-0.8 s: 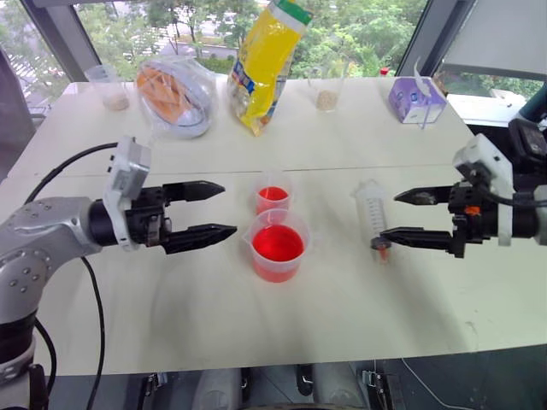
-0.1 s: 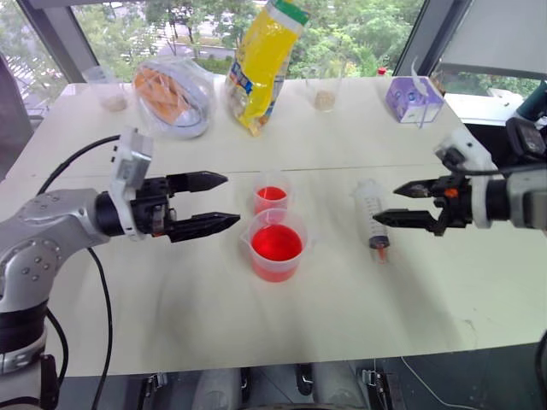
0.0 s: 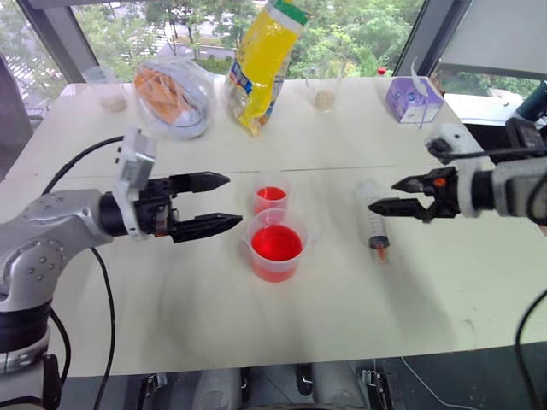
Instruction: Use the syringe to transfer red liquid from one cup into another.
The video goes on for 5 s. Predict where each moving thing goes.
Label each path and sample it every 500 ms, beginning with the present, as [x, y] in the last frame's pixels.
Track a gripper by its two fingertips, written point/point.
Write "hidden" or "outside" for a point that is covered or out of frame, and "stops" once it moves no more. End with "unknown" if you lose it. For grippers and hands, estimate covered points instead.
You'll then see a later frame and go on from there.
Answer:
clear plastic syringe: [373, 215] [373, 215] [376, 214] [361, 167] [317, 118] [282, 195] [275, 211] [275, 212] [275, 211] [275, 205] [275, 202]
left gripper: [231, 179]/[244, 218] [233, 178]/[249, 216] [235, 175]/[252, 214] [233, 161]/[249, 200] [230, 135]/[243, 174] [245, 133]/[254, 176] [258, 149]/[265, 190] [268, 167]/[273, 194] [272, 174]/[275, 179] [274, 161]/[277, 167] [272, 155]/[274, 160]
right gripper: [391, 187]/[368, 207] [382, 193]/[356, 211] [373, 198]/[353, 213] [355, 152]/[339, 166] [319, 101]/[294, 118] [283, 177]/[263, 196] [276, 193]/[257, 214] [275, 194]/[257, 216] [275, 193]/[256, 215] [277, 190]/[259, 211] [276, 189]/[258, 211]

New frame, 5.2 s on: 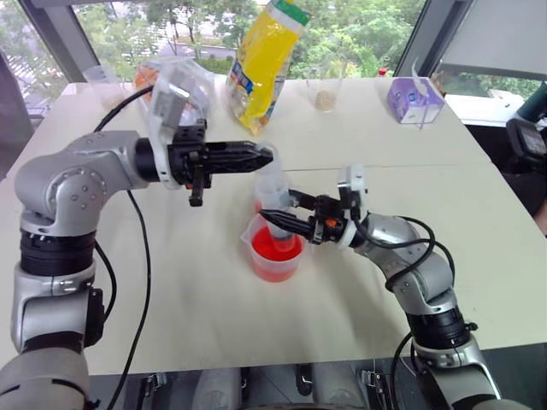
clear plastic syringe: [274, 201] [278, 161] [284, 88] [271, 125] [270, 129] [268, 133] [266, 140] [277, 127] [296, 106] [315, 85] [367, 174]
left gripper: [271, 153]/[273, 158] [239, 132]/[251, 167] [210, 127]/[227, 160] [228, 90]/[245, 116] [262, 79]/[269, 89] [274, 80]/[278, 84] [271, 92]/[275, 97] [261, 101]/[267, 110] [244, 111]/[255, 129] [227, 122]/[243, 148] [228, 145]/[244, 175]
right gripper: [276, 189]/[258, 211] [283, 156]/[259, 178] [287, 83]/[263, 97] [274, 119]/[253, 134] [273, 124]/[252, 139] [271, 127]/[250, 143] [268, 128]/[248, 145] [279, 112]/[259, 126] [299, 87]/[278, 99] [319, 63]/[298, 71] [362, 153]/[348, 162]

